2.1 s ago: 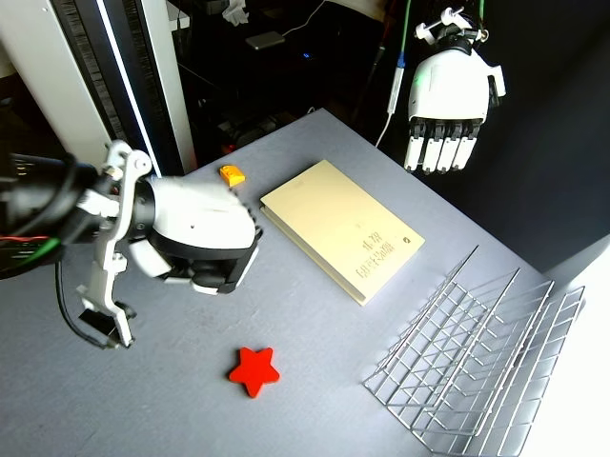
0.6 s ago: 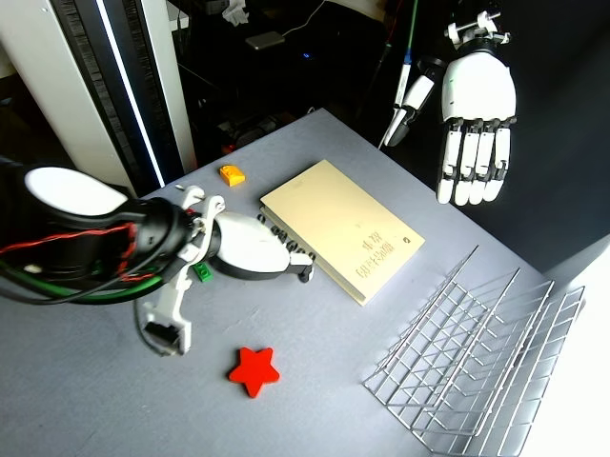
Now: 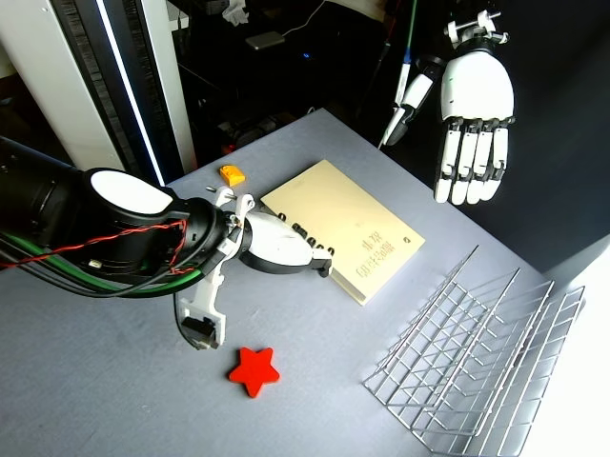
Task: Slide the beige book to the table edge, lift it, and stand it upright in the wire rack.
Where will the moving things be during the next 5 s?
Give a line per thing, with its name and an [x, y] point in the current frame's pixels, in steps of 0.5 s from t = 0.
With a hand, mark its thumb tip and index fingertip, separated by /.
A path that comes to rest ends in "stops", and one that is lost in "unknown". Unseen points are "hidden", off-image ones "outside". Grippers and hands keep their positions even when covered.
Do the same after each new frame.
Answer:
beige book: [341, 229] [357, 218] [369, 209] [380, 200] [391, 190] [396, 188] [402, 179] stops
left robot hand: [259, 228]/[293, 238] [284, 211]/[315, 222] [299, 203]/[330, 212] [314, 194]/[345, 202] [329, 186]/[359, 192] [335, 182]/[365, 189] [338, 169]/[368, 177] [333, 172]/[362, 180] [310, 186]/[340, 193] [280, 185]/[319, 192] [235, 182]/[284, 189]
right robot hand: [387, 144]/[440, 199] [396, 138]/[454, 195] [409, 143]/[469, 198] [422, 148]/[484, 200] [435, 153]/[498, 203] [472, 163]/[536, 190] [487, 160]/[543, 172] [469, 152]/[521, 161] [453, 144]/[503, 157] [443, 150]/[492, 164] [447, 150]/[496, 166]

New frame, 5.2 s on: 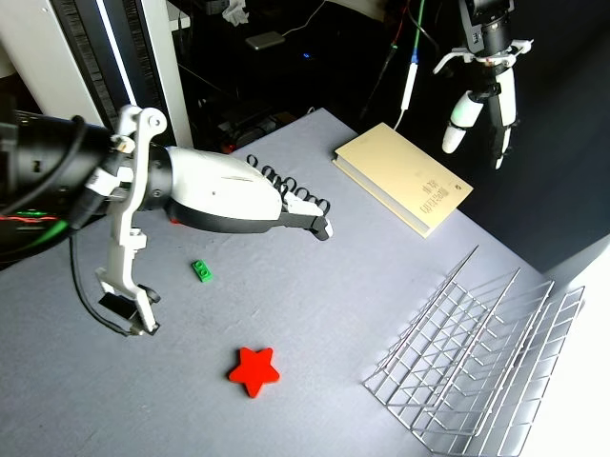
beige book: [403, 178] [403, 178] [403, 178] [403, 178] [402, 178] [397, 176] [402, 176] [409, 172] [429, 164] [453, 163] [477, 167]
left robot hand: [217, 181]/[270, 189] [203, 172]/[257, 178] [189, 163]/[243, 168] [179, 157]/[233, 161] [175, 156]/[229, 159] stops
right robot hand: [448, 149]/[498, 167] [443, 159]/[482, 174] [438, 169]/[467, 181] [434, 177]/[456, 186] [431, 180]/[450, 188] [422, 178]/[440, 189] [427, 179]/[444, 189] [433, 176]/[453, 189] [444, 168]/[470, 187] [461, 159]/[492, 179] [489, 151]/[520, 168]

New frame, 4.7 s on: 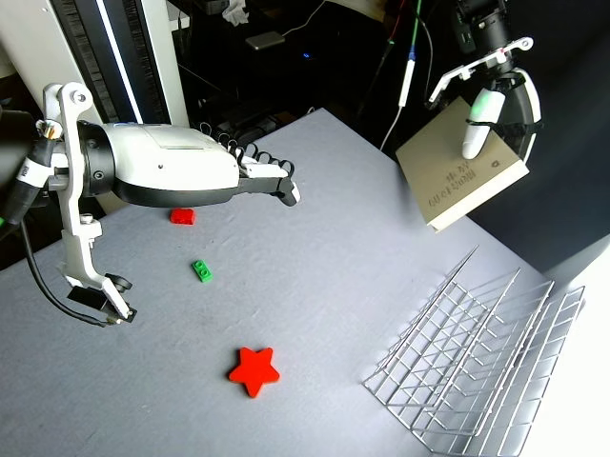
beige book: [461, 164] [488, 169] [516, 162] [544, 153] [575, 143] [584, 136] [574, 143] [565, 154] [560, 176] [552, 205] [539, 234]
left robot hand: [175, 155]/[229, 157] [174, 155]/[228, 157] [175, 154]/[229, 155] [174, 154]/[228, 156] [174, 154]/[228, 156] [173, 154]/[227, 156] [171, 154]/[224, 155] [171, 154]/[223, 156] [163, 156]/[215, 157] [155, 146]/[210, 143] [151, 141]/[206, 137]
right robot hand: [469, 155]/[502, 175] [502, 148]/[532, 164] [534, 133]/[564, 149] [571, 114]/[600, 132] [608, 92]/[608, 129] outside [581, 63]/[608, 112] [577, 76]/[608, 122] [569, 102]/[607, 146] [562, 139]/[602, 178] [539, 178]/[583, 212]

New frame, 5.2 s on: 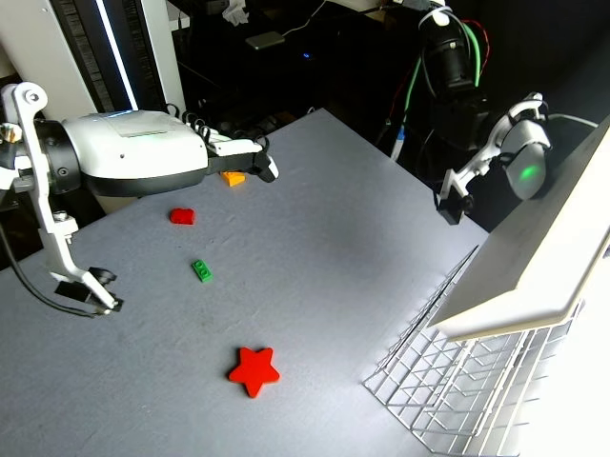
beige book: [534, 246] [533, 268] [532, 281] [530, 293] [527, 301] [522, 307] [519, 311] [508, 309] [498, 305] stops
left robot hand: [150, 139]/[204, 135] [146, 141]/[200, 137] [149, 138]/[203, 135] [152, 135]/[206, 132] [153, 135]/[207, 132] [153, 136]/[207, 133] [152, 136]/[207, 133] [151, 137]/[204, 133] [146, 125]/[201, 118] [142, 101]/[199, 90] [145, 99]/[197, 90]
right robot hand: [529, 193]/[575, 226] [531, 212]/[575, 245] [532, 228]/[570, 254] [532, 243]/[566, 264] [528, 253]/[561, 271] [519, 259]/[555, 277] [530, 254]/[565, 282] [552, 225]/[582, 285] [568, 185]/[594, 273] [587, 131]/[603, 225] [588, 91]/[596, 172]

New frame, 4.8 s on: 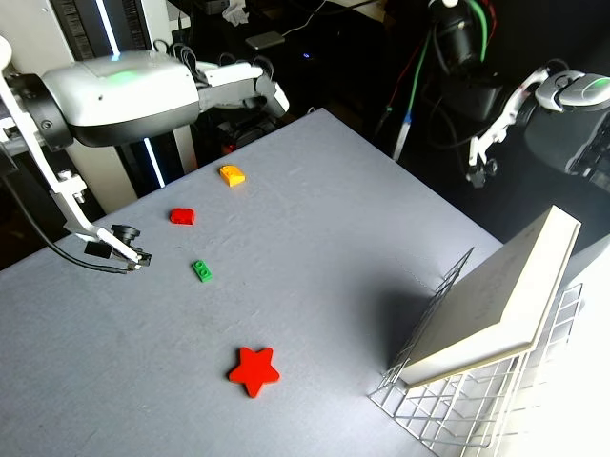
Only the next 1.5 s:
left robot hand: [141, 93]/[199, 82] [152, 108]/[193, 101] [163, 123]/[186, 121] [172, 135]/[181, 136]
right robot hand: [606, 89]/[608, 181] [561, 95]/[576, 158] [516, 102]/[542, 135] [479, 108]/[516, 117]

